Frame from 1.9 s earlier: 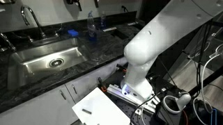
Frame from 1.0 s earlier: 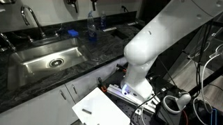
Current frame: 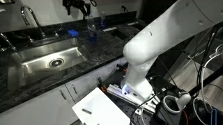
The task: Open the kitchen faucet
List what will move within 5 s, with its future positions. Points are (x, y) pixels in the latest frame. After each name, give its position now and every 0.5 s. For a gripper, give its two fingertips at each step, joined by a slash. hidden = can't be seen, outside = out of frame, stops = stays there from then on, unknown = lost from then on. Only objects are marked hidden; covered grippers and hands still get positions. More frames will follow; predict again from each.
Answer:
gripper: (84, 20)/(70, 14) (82, 22)/(69, 15) (80, 22)/(68, 15) (79, 25)/(69, 18) (73, 26)/(64, 18) (71, 26)/(63, 19) (71, 27)/(63, 20) (71, 27)/(64, 19) (71, 25)/(64, 18) (68, 27)/(63, 20) (68, 28)/(62, 21)

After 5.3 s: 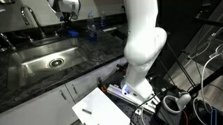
gripper: (67, 28)/(61, 21) (67, 28)/(61, 21) (69, 30)/(63, 23) (67, 31)/(61, 25) (66, 30)/(62, 25) (65, 27)/(63, 25) (65, 26)/(64, 25) (66, 27)/(65, 26) (66, 28)/(65, 26) (67, 29)/(66, 27) (69, 31)/(68, 29)

